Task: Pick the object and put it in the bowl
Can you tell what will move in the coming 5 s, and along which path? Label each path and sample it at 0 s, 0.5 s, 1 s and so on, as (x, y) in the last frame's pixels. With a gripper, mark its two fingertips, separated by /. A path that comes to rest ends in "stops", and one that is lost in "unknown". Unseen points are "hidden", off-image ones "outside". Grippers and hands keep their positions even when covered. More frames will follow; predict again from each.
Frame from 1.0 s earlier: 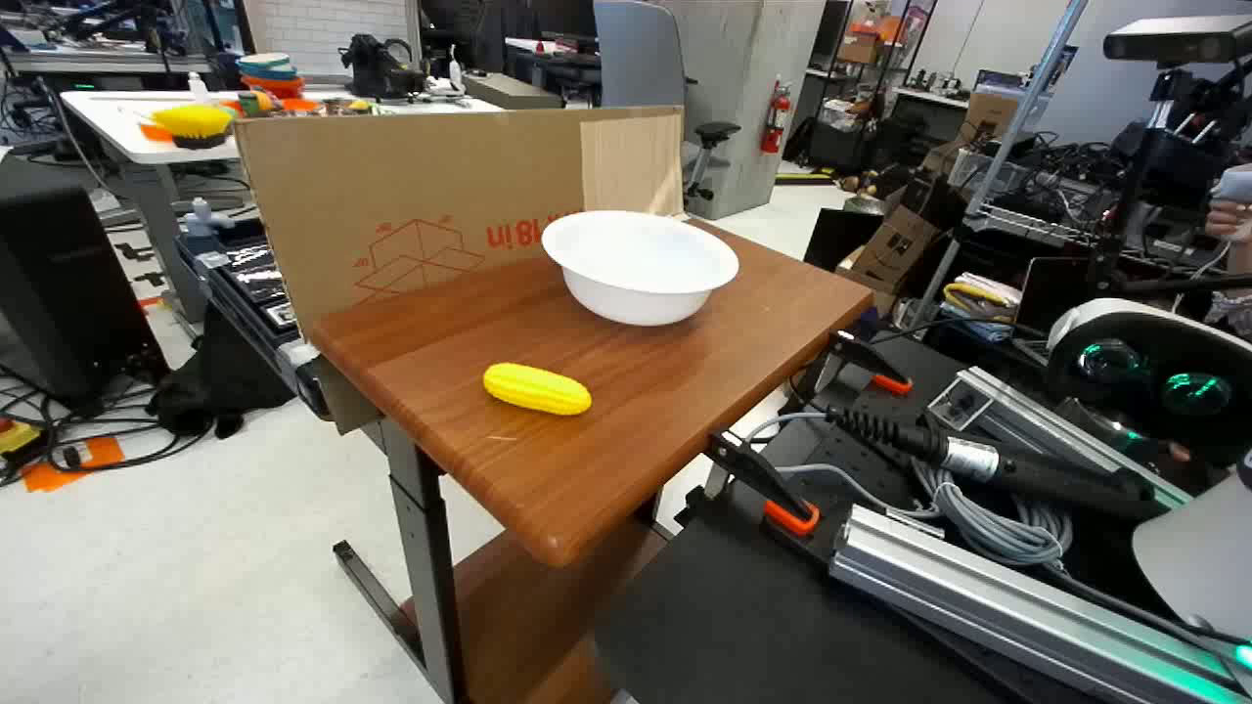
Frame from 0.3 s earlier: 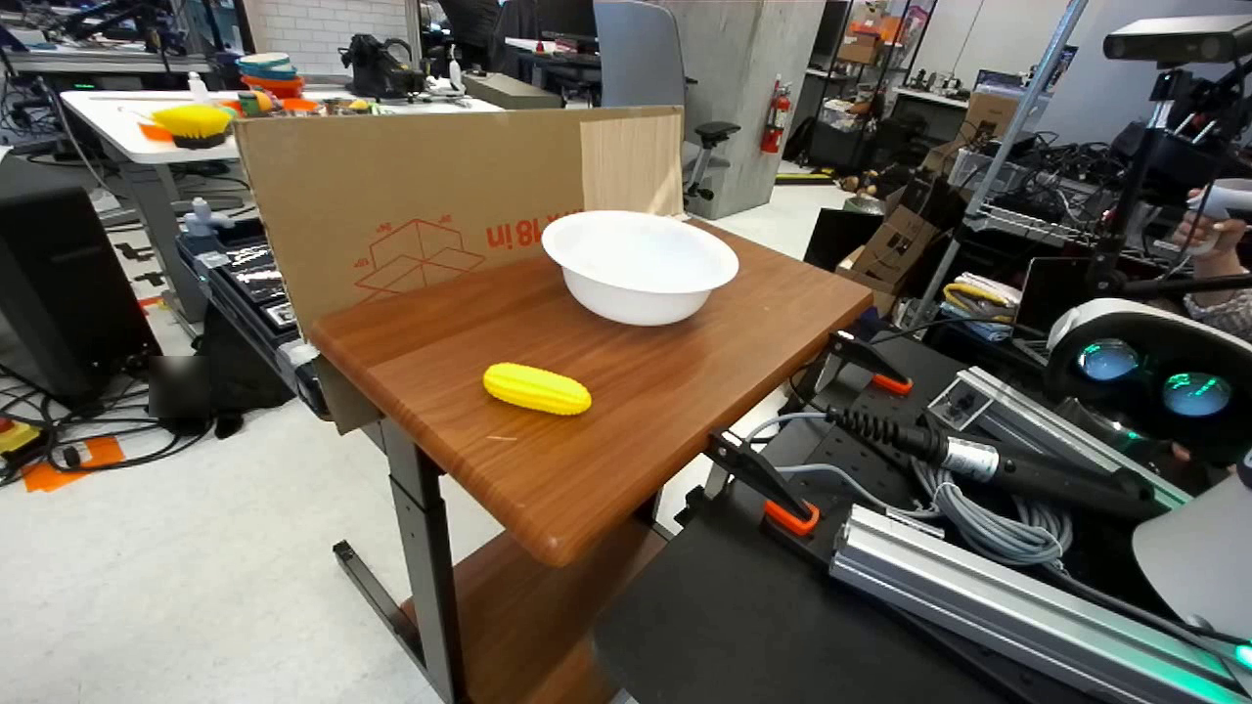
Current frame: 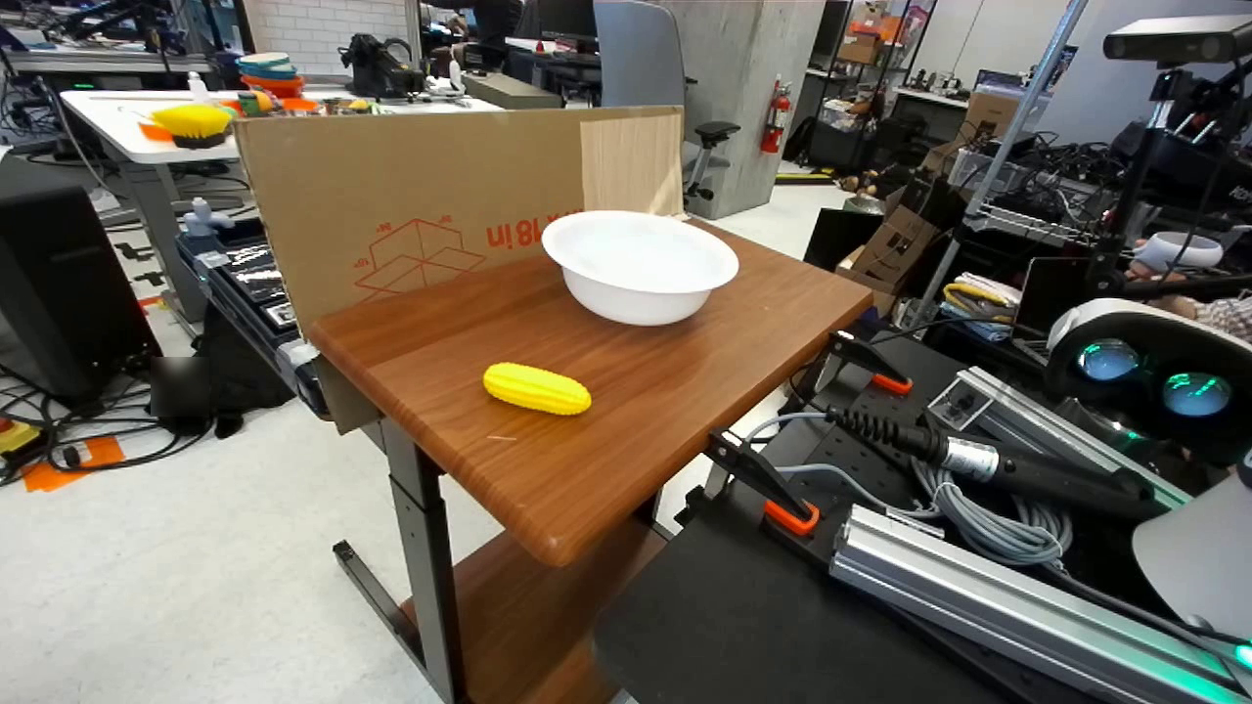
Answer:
yellow toy corn cob: (536, 389) (536, 389) (536, 389) (536, 389) (536, 389) (536, 389) (536, 389) (539, 387) (550, 377) (579, 319) (608, 260)
gripper: outside (563, 19)/outside (515, 205)/(387, 225) (537, 277)/(429, 324) (580, 308)/(486, 360) (598, 324)/(509, 373) (590, 349)/(505, 392) (575, 363)/(511, 394) (552, 368)/(520, 382) (520, 313)/(487, 323) (587, 229)/(555, 234)

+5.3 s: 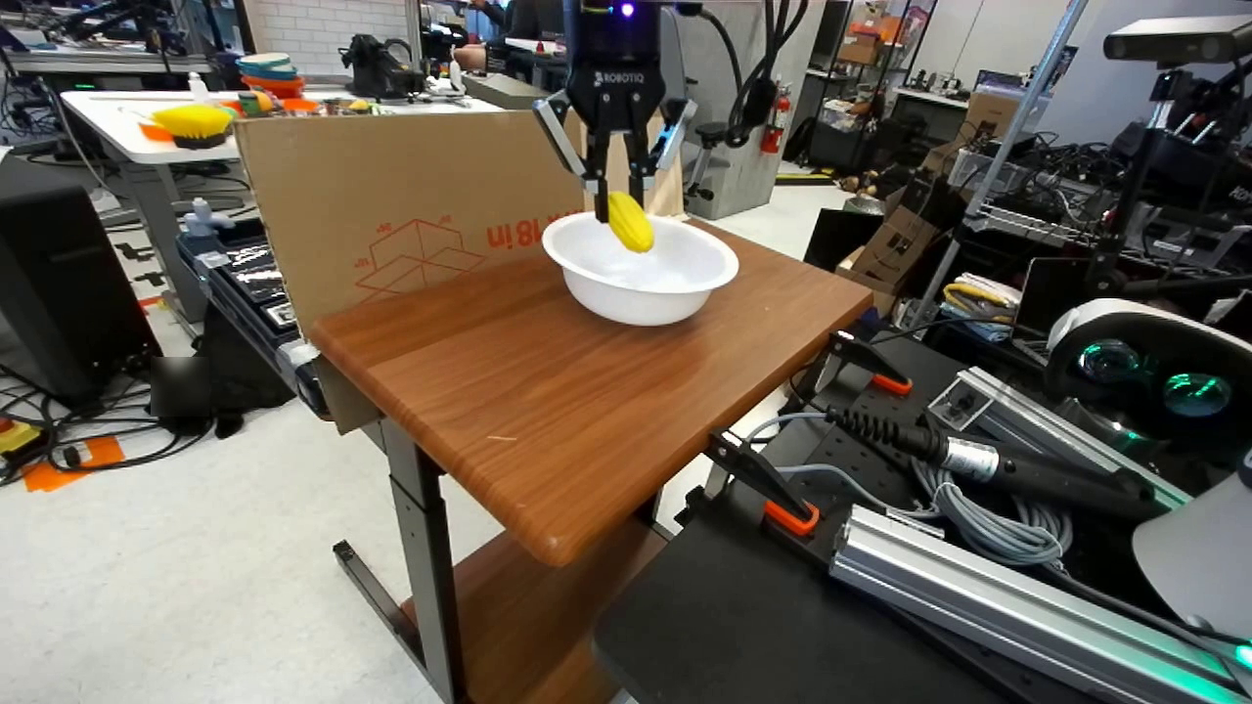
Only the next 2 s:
yellow toy corn cob: (628, 221) (635, 249) (648, 267) (655, 270) (642, 274)
gripper: (636, 216)/(608, 219) (655, 238)/(628, 239) (658, 274)/(632, 274) (678, 272)/(652, 272) (690, 264)/(624, 259)

